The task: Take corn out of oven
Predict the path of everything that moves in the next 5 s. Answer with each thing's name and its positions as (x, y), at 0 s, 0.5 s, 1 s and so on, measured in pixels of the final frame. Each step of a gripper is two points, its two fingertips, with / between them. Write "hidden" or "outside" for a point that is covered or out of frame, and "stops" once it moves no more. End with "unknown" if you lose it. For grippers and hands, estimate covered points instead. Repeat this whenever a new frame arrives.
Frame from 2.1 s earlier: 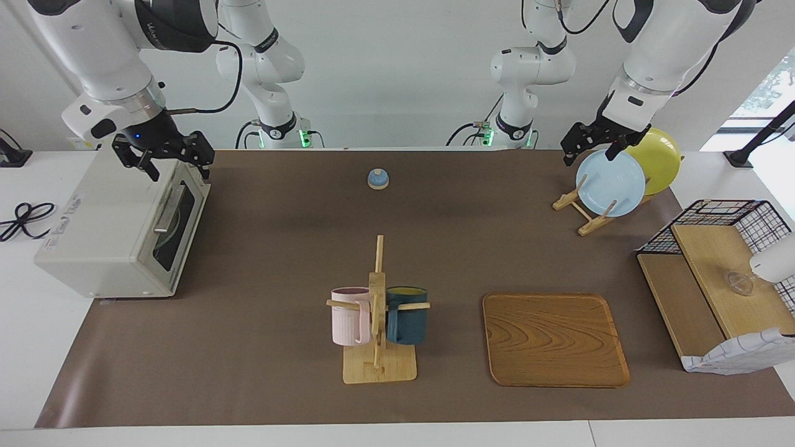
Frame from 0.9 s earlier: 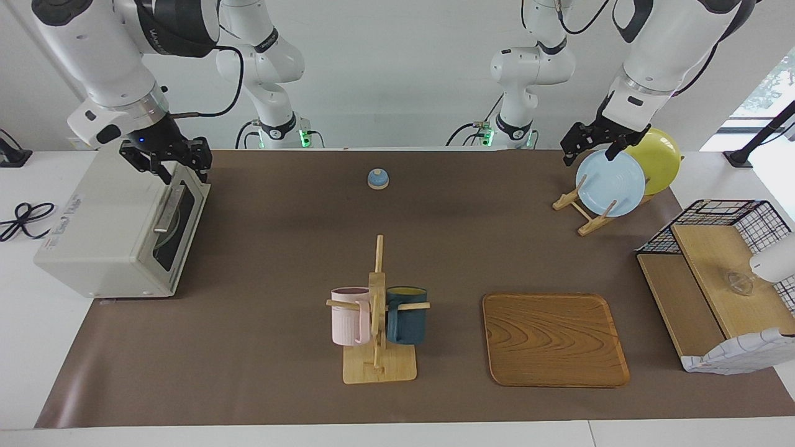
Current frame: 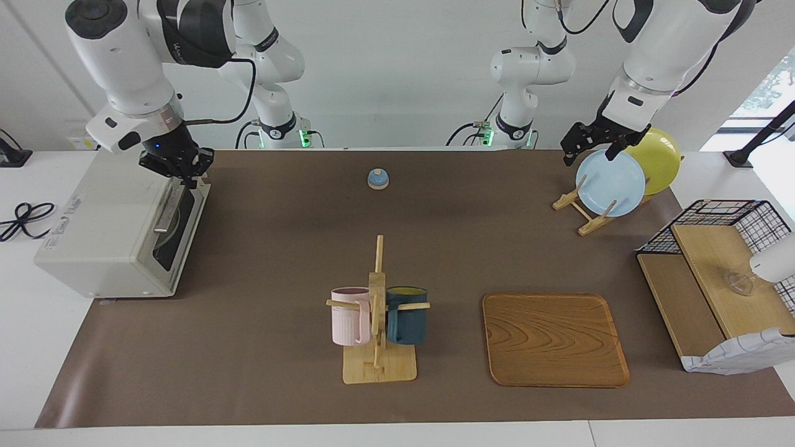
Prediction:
oven door with glass window: (178, 231) (178, 231) (178, 231) (178, 231) (178, 231) (182, 231) (190, 230) (210, 239) (216, 245) stops
yellow corn cob: hidden hidden hidden hidden hidden hidden (153, 222) (166, 222) (173, 222) stops
robot's right gripper: (189, 186)/(190, 186) (189, 191)/(189, 191) (181, 201)/(181, 201) (167, 200)/(168, 200) (165, 201)/(166, 201) (168, 203)/(168, 203) (198, 217)/(199, 217) (243, 253)/(243, 253) (247, 262)/(248, 262) (255, 259)/(258, 259) (209, 228)/(238, 233)

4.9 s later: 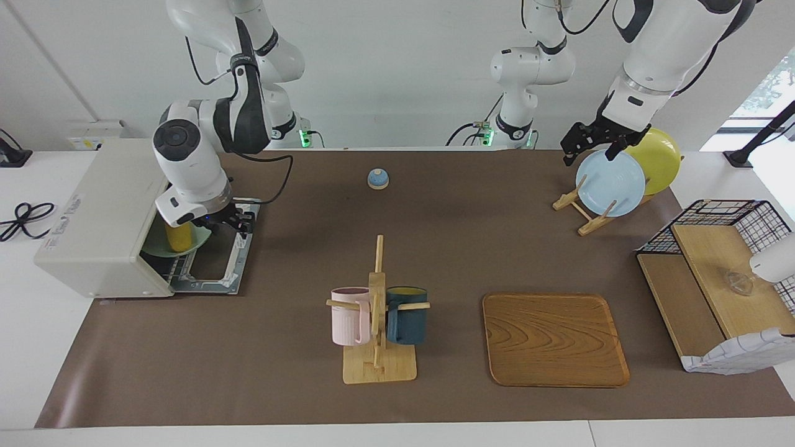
pale green plate: (175, 230) (178, 230) (178, 230) (181, 230) (222, 237) (333, 244) (384, 240) (395, 242) stops
yellow corn cob: (178, 225) (178, 225) (178, 225) (182, 225) (211, 233) (320, 236) (374, 235) (399, 239) stops
robot's left gripper: (572, 161)/(610, 155) (572, 161)/(610, 155) (572, 161)/(610, 155) (572, 161)/(610, 155) (572, 161)/(610, 155) (572, 161)/(610, 155) (572, 161)/(610, 155) (572, 161)/(610, 155) (571, 161)/(609, 155) (521, 168)/(560, 166) (418, 212)/(453, 211)
robot's right gripper: (217, 232)/(242, 235) (205, 223)/(231, 227) (204, 226)/(219, 229) (216, 223)/(218, 223) (296, 228)/(297, 228) (389, 246)/(390, 246) (426, 240)/(427, 241) (400, 257)/(425, 259) (327, 243)/(327, 243) (256, 245)/(256, 245) (252, 244)/(252, 244)

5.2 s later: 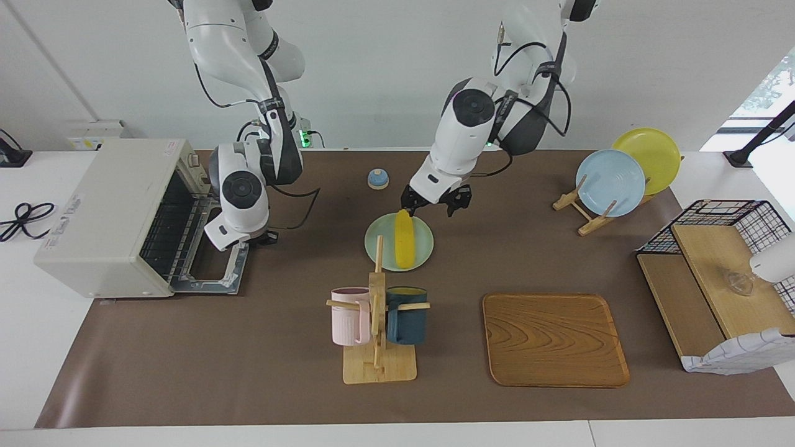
oven door with glass window: (216, 245) (191, 232) (178, 231) stops
yellow corn cob: (404, 238) (406, 238) (406, 238) (406, 238) (414, 242) (465, 264) (540, 296) (548, 316) (554, 333) (553, 337) (551, 340)
robot's left gripper: (403, 219)/(437, 219) (390, 238)/(422, 238) (388, 242)/(419, 242) (390, 242)/(419, 243) (401, 244)/(419, 244) (476, 266)/(497, 265) (534, 302)/(554, 301) (543, 330)/(564, 328) (547, 339)/(567, 337) (546, 340)/(566, 339) (543, 335)/(579, 332)
robot's right gripper: (251, 243)/(251, 243) (211, 213)/(211, 213) (173, 199)/(173, 199) (185, 179)/(189, 179) (169, 175)/(207, 178) (168, 174)/(212, 177) (163, 174)/(206, 177) (152, 173)/(195, 178) stops

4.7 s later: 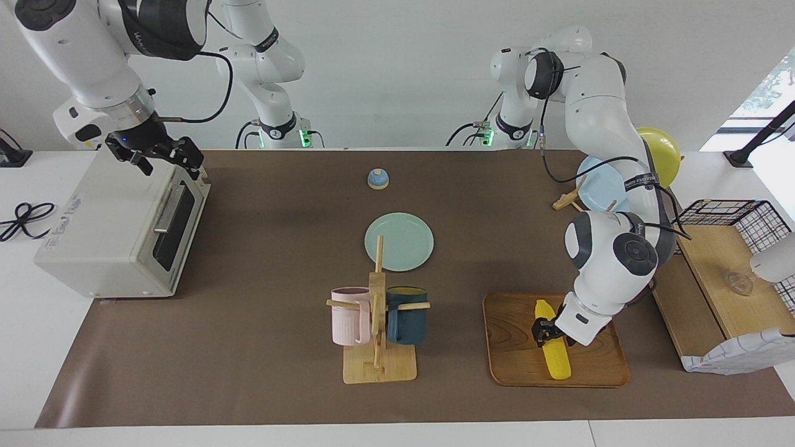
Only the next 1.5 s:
robot's left gripper: (544, 340)/(570, 338) (550, 320)/(587, 317) (569, 245)/(609, 243) (582, 179)/(623, 174)

